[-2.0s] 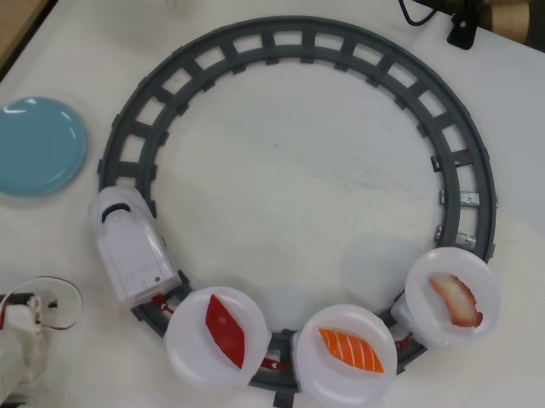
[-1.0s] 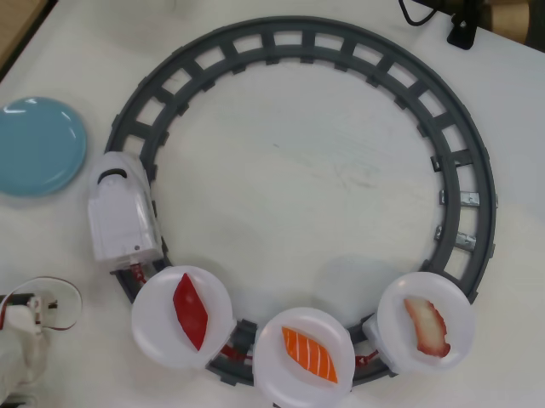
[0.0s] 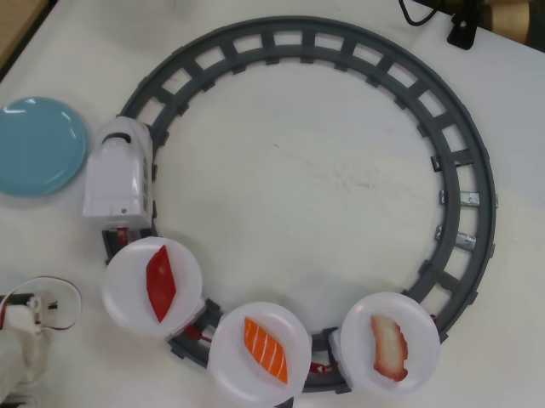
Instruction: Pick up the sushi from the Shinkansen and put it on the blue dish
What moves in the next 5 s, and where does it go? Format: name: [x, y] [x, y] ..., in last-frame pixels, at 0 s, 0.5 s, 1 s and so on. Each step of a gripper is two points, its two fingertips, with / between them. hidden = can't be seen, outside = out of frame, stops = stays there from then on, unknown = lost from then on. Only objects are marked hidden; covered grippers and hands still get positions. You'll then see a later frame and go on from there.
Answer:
red and white octopus sushi: [389, 348] [369, 354] [347, 359] [324, 362] [301, 363] [278, 360] [256, 355] [236, 347] hidden hidden hidden
orange salmon sushi: [266, 350] [245, 344] [225, 336] [206, 326] [189, 315] [173, 301] [157, 283] [144, 268] [135, 252] [128, 234] [121, 216]
red tuna sushi: [161, 283] [149, 268] [138, 251] [131, 234] [125, 216] [121, 198] [120, 178] [121, 160] [124, 143] [129, 125] [134, 108]
white toy Shinkansen train: [119, 173] [121, 158] [126, 142] [131, 127] [138, 113] [147, 100] [157, 87] [169, 75] [182, 65] [197, 56] [212, 47]
white robot gripper: [57, 308]/[57, 303] [38, 299]/[37, 285] [40, 272]/[40, 257] [85, 242]/[85, 224] [142, 254]/[142, 226] [174, 291]/[169, 262] [185, 324]/[168, 292] [220, 343]/[196, 310] [226, 345]/[200, 315] [211, 336]/[187, 311] [197, 327]/[175, 307]

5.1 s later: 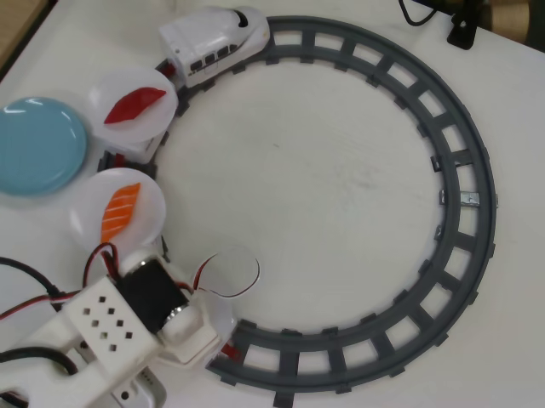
red and white octopus sushi: hidden [160, 262] [122, 230] [67, 189] [19, 157] [3, 144] [7, 144] stops
orange salmon sushi: [120, 212] [118, 192] [117, 174] [118, 156] [120, 138] [125, 120] [131, 103] [140, 87] [150, 72] [161, 60] [173, 48]
red tuna sushi: [135, 105] [143, 90] [152, 76] [163, 63] [176, 51] [189, 40] [203, 31] [219, 23] [235, 17] [251, 12] [268, 9]
white toy Shinkansen train: [215, 45] [230, 38] [246, 32] [263, 28] [281, 26] [298, 25] [314, 25] [332, 28] [348, 33] [362, 38] [377, 43]
white robot gripper: [194, 326]/[173, 306] [173, 287]/[156, 271] [129, 239]/[113, 221] [75, 200]/[61, 180] [28, 170]/[18, 147] [12, 157]/[1, 134] [17, 155]/[3, 133] [19, 155]/[5, 133] [10, 163]/[0, 135] [6, 224]/[4, 198] [21, 295]/[17, 274]

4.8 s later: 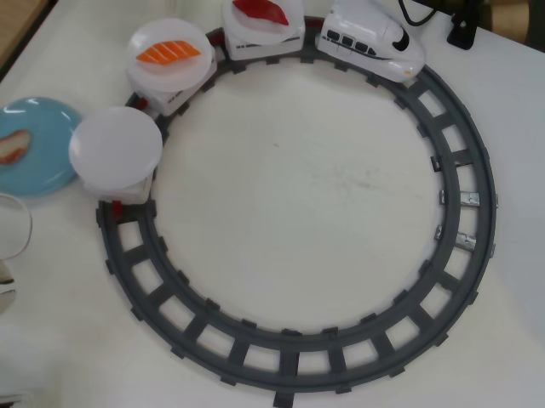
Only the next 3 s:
orange salmon sushi: [168, 53] [182, 42] [196, 31] [211, 22] [227, 15] [243, 9] [260, 6]
red tuna sushi: [261, 9] [279, 8] [296, 8] [314, 10] [330, 11] [347, 14] [363, 20]
white toy Shinkansen train: [371, 41] [386, 47] [401, 54] [414, 65] [426, 76] [437, 88] [447, 100]
white robot gripper: [14, 297]/[9, 272] [31, 292]/[28, 277] [48, 292]/[48, 285] [57, 301]/[57, 294] [63, 304]/[63, 298] stops

